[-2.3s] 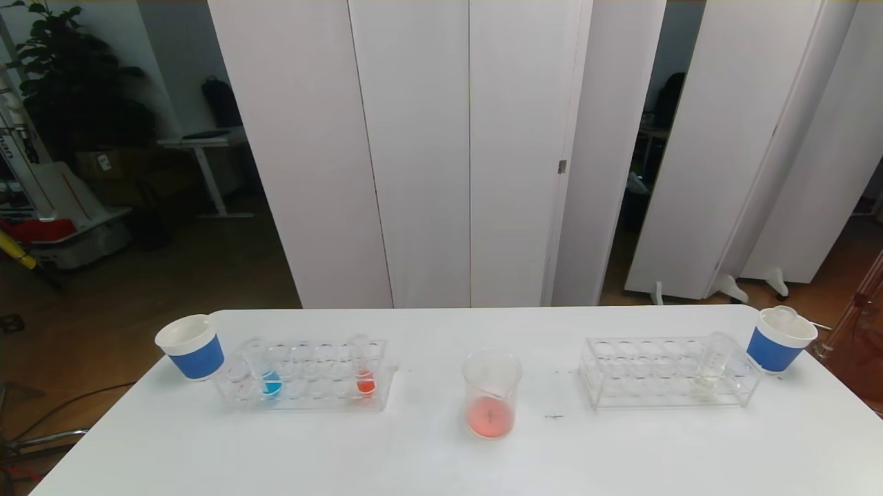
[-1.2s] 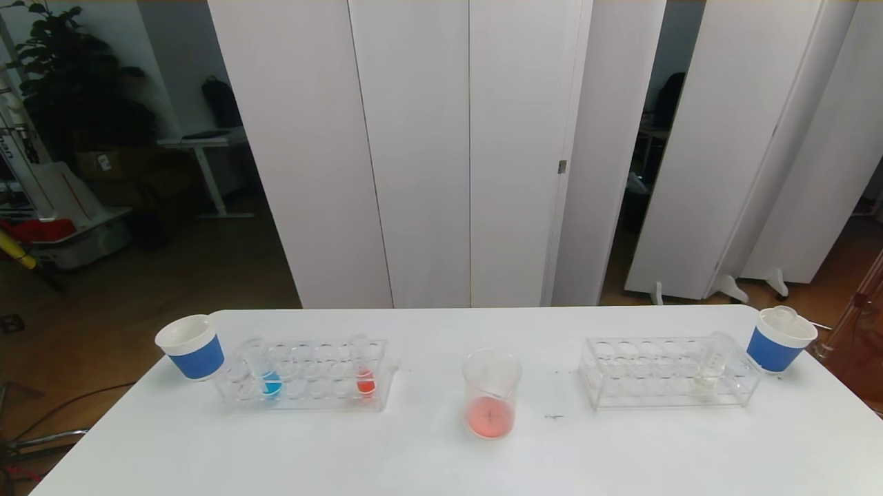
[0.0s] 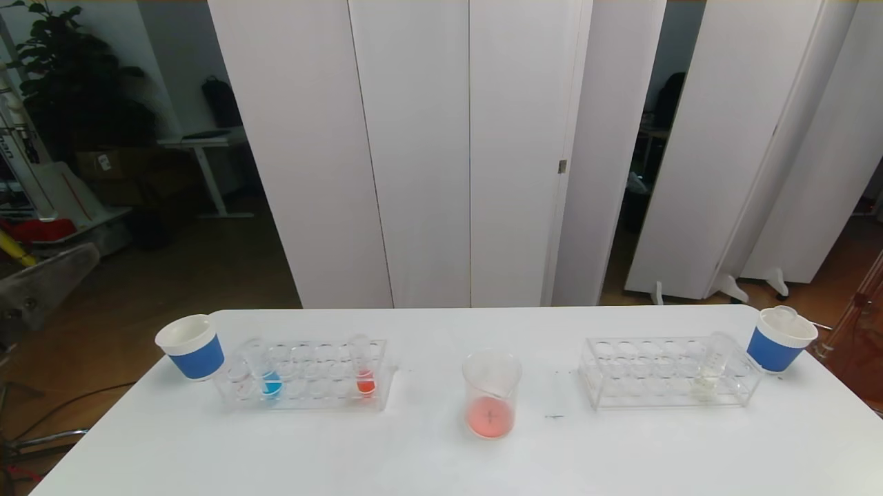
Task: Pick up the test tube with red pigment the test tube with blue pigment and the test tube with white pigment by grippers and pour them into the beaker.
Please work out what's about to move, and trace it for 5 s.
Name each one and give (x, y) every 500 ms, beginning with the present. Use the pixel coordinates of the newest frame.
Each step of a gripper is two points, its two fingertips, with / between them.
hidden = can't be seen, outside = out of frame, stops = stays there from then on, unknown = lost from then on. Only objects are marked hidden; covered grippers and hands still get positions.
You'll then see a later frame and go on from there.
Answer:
robot's left gripper: outside/(90, 248) (109, 304)/(204, 300) (160, 333)/(242, 330) (193, 347)/(267, 339) (214, 348)/(283, 336) (226, 356)/(290, 341) (230, 349)/(293, 334) (232, 354)/(295, 341) (234, 358)/(296, 346) (235, 357)/(293, 345) (255, 353)/(274, 349)

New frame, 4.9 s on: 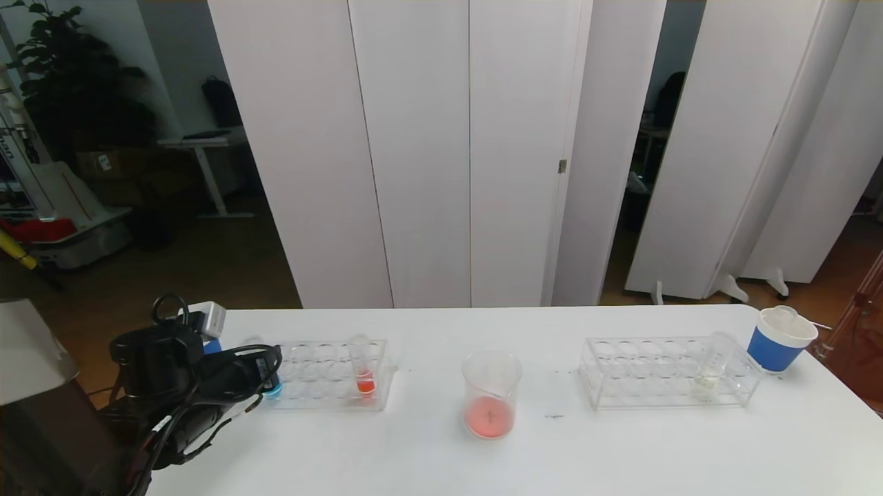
test tube with blue pigment: (263, 371) (262, 367) (255, 353) (245, 332) (229, 310) (199, 283) (208, 269) (270, 277) (340, 288) (409, 300) (437, 300)
robot's left gripper: (255, 353)/(275, 349) (255, 351)/(274, 347) (252, 339)/(272, 336) (245, 321)/(265, 319) (230, 296)/(251, 293) (206, 267)/(229, 265) (216, 238)/(237, 240) (288, 260)/(307, 270) (366, 263)/(384, 277) (425, 275)/(442, 292) (449, 291)/(464, 312)

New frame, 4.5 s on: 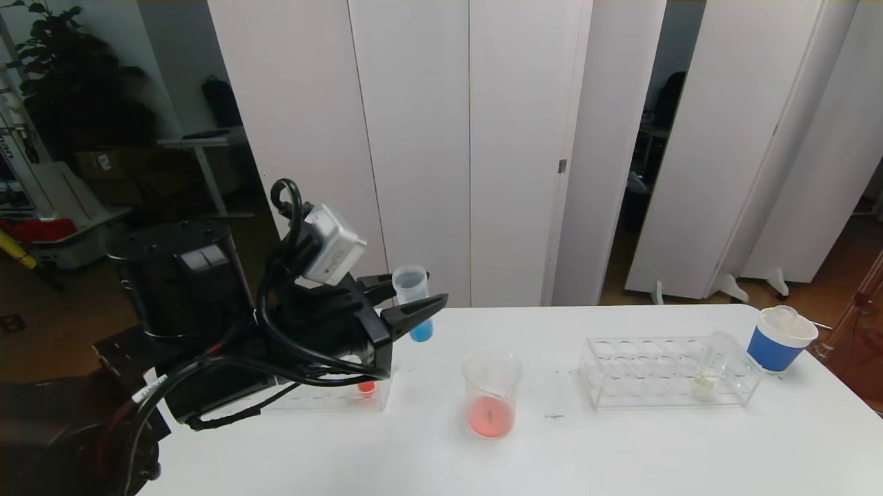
test tube with blue pigment: (414, 300) (439, 300) (462, 302) (476, 302) (475, 296) (466, 289) (460, 286) stops
robot's left gripper: (426, 276)/(443, 294) (451, 291)/(465, 312) (475, 286)/(486, 309) (493, 288)/(501, 312) (492, 281)/(499, 304) (477, 269)/(485, 289) (471, 268)/(478, 287) stops

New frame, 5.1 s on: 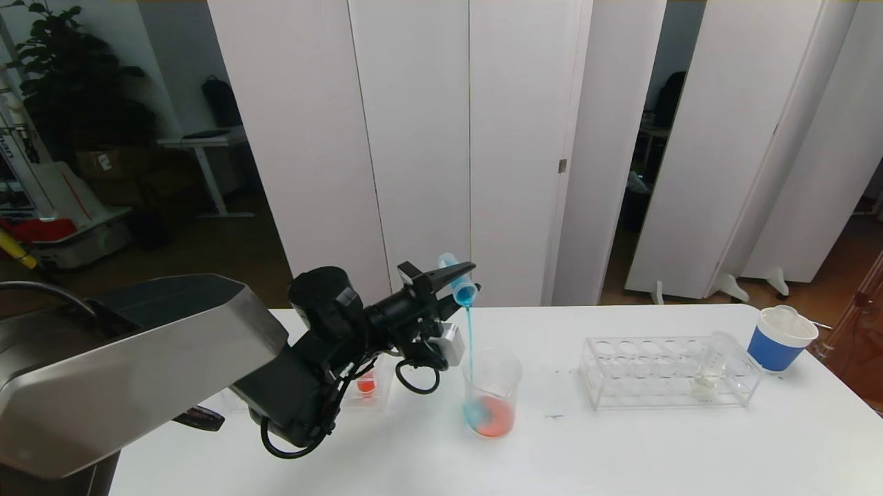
test tube with blue pigment: (458, 281) (465, 280) (467, 279) (469, 277) (470, 275) (470, 272) (470, 271) (469, 268) (469, 262) stops
robot's left gripper: (473, 265)/(477, 283) (477, 265)/(482, 283) (482, 264)/(486, 282) (483, 262)/(488, 280) (485, 260)/(489, 278) (485, 256)/(490, 275) (485, 256)/(489, 274) (486, 252)/(491, 271) (486, 246)/(491, 265) stops

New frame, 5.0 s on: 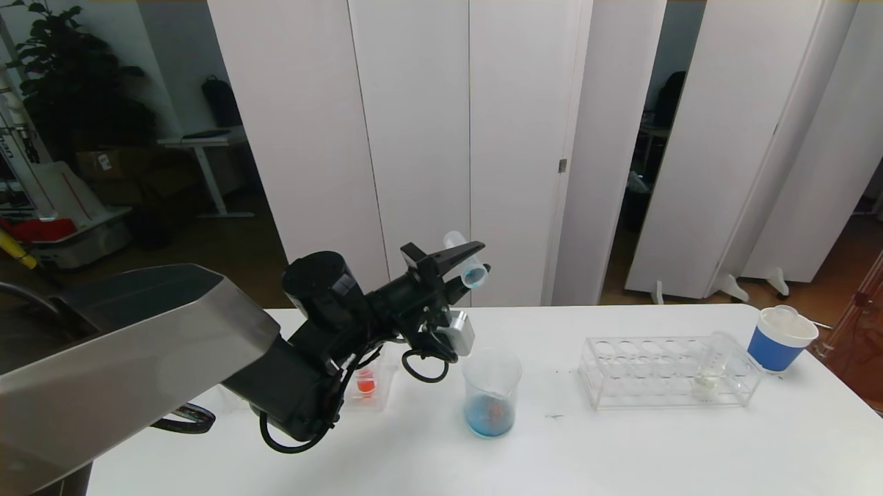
test tube with blue pigment: (465, 260) (452, 256) (424, 249) (384, 249) (344, 249) (298, 247) (232, 237) (184, 244) (152, 256) (161, 280) (170, 304)
robot's left gripper: (482, 245)/(487, 264) (467, 238)/(474, 257) (425, 224)/(437, 242) (394, 233)/(411, 248) (353, 218)/(375, 227) (305, 226)/(330, 230) (220, 214)/(247, 213) (122, 214)/(151, 209) (133, 245)/(160, 240) (149, 281)/(174, 276) (168, 297)/(191, 292)

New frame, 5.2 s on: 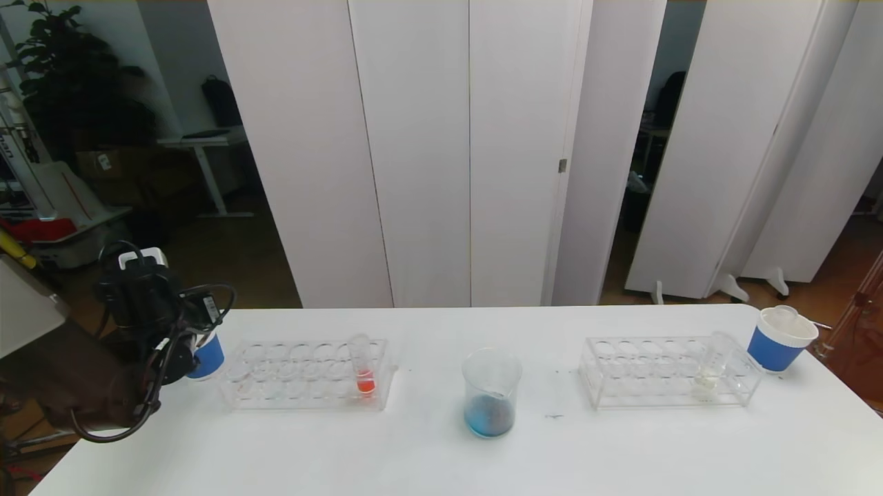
test tube with blue pigment: (174, 314) (177, 327) (179, 339) stops
robot's left gripper: (172, 303)/(194, 296) (178, 313)/(200, 306) (179, 319)/(201, 313) (154, 329)/(223, 309) (135, 308)/(211, 288) (81, 293)/(178, 279) outside/(115, 313) outside outside outside outside

